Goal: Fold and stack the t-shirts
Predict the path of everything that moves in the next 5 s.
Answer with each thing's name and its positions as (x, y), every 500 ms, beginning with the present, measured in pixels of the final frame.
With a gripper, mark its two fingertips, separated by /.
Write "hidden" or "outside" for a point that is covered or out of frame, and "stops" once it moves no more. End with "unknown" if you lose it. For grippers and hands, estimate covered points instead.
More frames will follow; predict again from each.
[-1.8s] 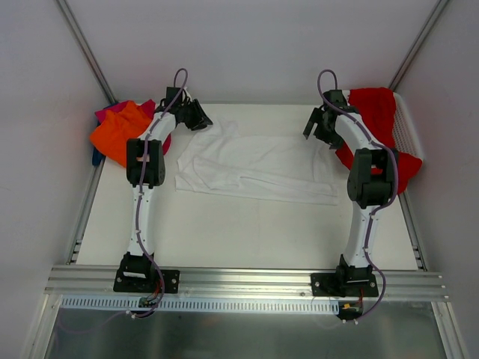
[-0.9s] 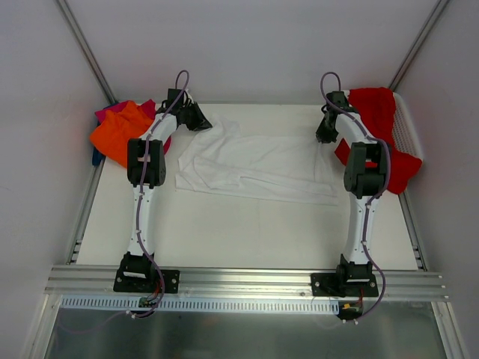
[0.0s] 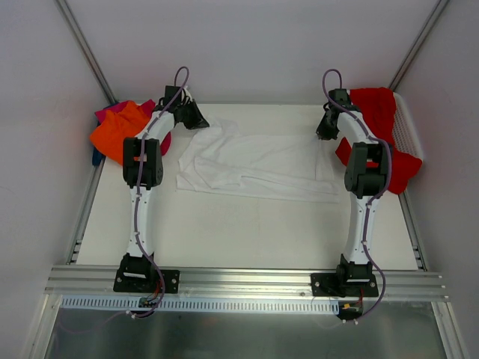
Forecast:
white t-shirt: (256, 162) (256, 162) (257, 164) (257, 169) (257, 175) (257, 177) (257, 177) (257, 177) (257, 177) (262, 181) (254, 183)
robot's left gripper: (209, 125)/(209, 125) (206, 119)/(207, 118) (202, 126)/(202, 126) (198, 132)/(199, 131) (195, 146)/(195, 146) (183, 157)/(201, 151) (187, 152)/(210, 145) (194, 173)/(195, 173) (197, 183)/(197, 183) (204, 172)/(204, 172) (206, 145)/(207, 144)
robot's right gripper: (321, 139)/(321, 139) (324, 137)/(324, 137) (326, 140)/(326, 140) (329, 150)/(329, 150) (332, 161)/(332, 161) (323, 165)/(345, 175) (317, 158)/(341, 168) (307, 160)/(307, 160) (306, 167)/(306, 167) (304, 184)/(304, 184) (281, 208)/(281, 208)

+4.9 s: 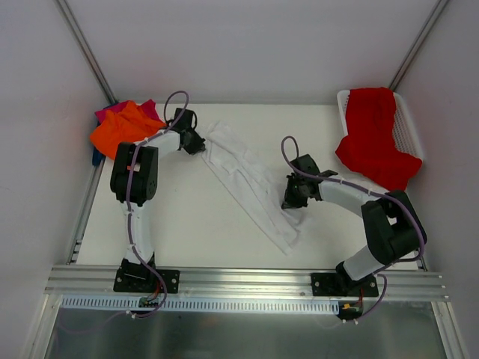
white t-shirt: (254, 185) (249, 176) (245, 170) (245, 170) (245, 170) (247, 171) (249, 173) (249, 174) (249, 175) stops
robot's left gripper: (204, 149)/(205, 149) (223, 122)/(229, 116) (236, 108)/(242, 98) (194, 103)/(208, 102) (195, 208)/(213, 201) (219, 222)/(235, 216) (232, 230)/(247, 222) (222, 240)/(230, 236) (226, 236)/(232, 233) (226, 237)/(227, 237) (231, 224)/(232, 224)
robot's right gripper: (283, 206)/(283, 206) (266, 219)/(266, 219) (259, 228)/(259, 228) (253, 217)/(279, 213) (282, 223)/(301, 225) (267, 218)/(284, 222) (265, 221)/(268, 222) (267, 224)/(267, 224) (266, 225)/(266, 225) (264, 231)/(264, 231) (271, 232)/(271, 232)

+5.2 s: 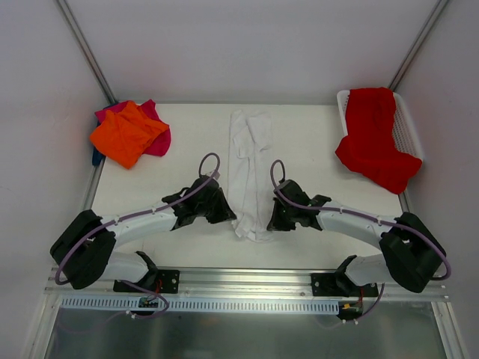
white t-shirt: (251, 176) (251, 160) (250, 151) (250, 145) (250, 140) (247, 138) stops
robot's left gripper: (235, 216)/(235, 216) (234, 190)/(235, 190) (232, 174)/(232, 174) (235, 156)/(236, 156) (236, 149)/(236, 149) (229, 148)/(244, 135) (224, 147)/(240, 135) (212, 134)/(230, 122) (199, 147)/(217, 136) (198, 154)/(216, 143) (196, 155)/(215, 144)
robot's right gripper: (269, 228)/(269, 228) (268, 201)/(268, 201) (266, 191)/(266, 191) (268, 170)/(268, 171) (267, 164)/(268, 164) (262, 155)/(281, 164) (263, 144)/(286, 152) (236, 158)/(257, 163) (236, 161)/(257, 167) (246, 151)/(265, 159) (263, 142)/(282, 151)

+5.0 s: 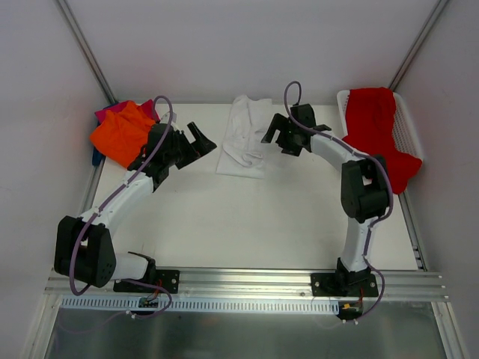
robot's right gripper: (262, 141)/(282, 151) (237, 149)/(257, 156) (234, 158)/(252, 165) (243, 161)/(243, 161) (238, 158)/(258, 164) (240, 160)/(261, 163) (242, 165)/(258, 167) (245, 163)/(256, 164) (255, 161)/(255, 161) (255, 148)/(255, 148) (256, 146)/(256, 146)

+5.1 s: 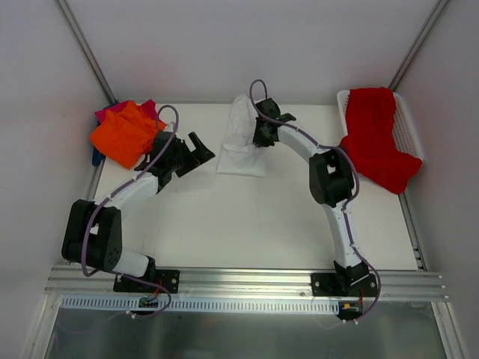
white t-shirt: (247, 136) (259, 137) (265, 138) (264, 138) (263, 138) (263, 138) (261, 140) (256, 141) (253, 142) (249, 143) (248, 139)
robot's left gripper: (195, 165)/(214, 154) (197, 167)/(215, 156) (200, 169)/(218, 158) (222, 173)/(236, 162) (244, 172)/(258, 158) (250, 169)/(258, 161) (251, 169)/(252, 168) (237, 171)/(238, 171) (237, 171)/(237, 171) (236, 173)/(236, 173) (238, 152)/(239, 151)
robot's right gripper: (258, 146)/(258, 146) (272, 146)/(272, 146) (268, 135)/(289, 143) (291, 148)/(314, 158) (300, 168)/(321, 179) (299, 169)/(319, 181) (294, 168)/(312, 180) (272, 171)/(288, 181) (272, 176)/(275, 178) (271, 184)/(271, 184) (270, 152)/(270, 152)

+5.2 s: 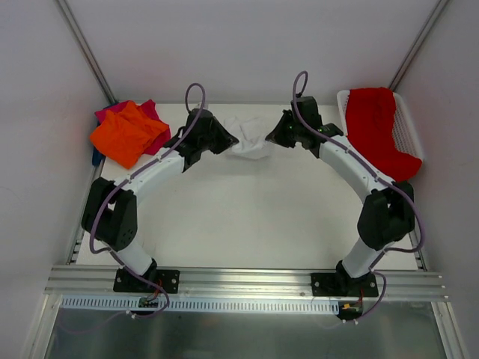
white t-shirt: (247, 138) (246, 136) (246, 132) (243, 129) (242, 129) (242, 129) (242, 127) (239, 120) (237, 111) stops
robot's left gripper: (236, 141)/(237, 140) (232, 128)/(232, 128) (233, 116)/(233, 116) (217, 111)/(228, 99) (197, 89)/(209, 76) (240, 126)/(253, 117) (245, 125)/(258, 117) (237, 109)/(252, 102) (217, 77)/(234, 71) (197, 115)/(211, 101) (225, 156)/(232, 136)
robot's right gripper: (269, 139)/(269, 139) (268, 129)/(268, 129) (261, 113)/(272, 121) (266, 126)/(281, 138) (290, 105)/(309, 117) (272, 149)/(291, 158) (282, 164)/(303, 172) (281, 173)/(302, 181) (278, 172)/(300, 180) (276, 175)/(297, 182) (286, 183)/(308, 189)

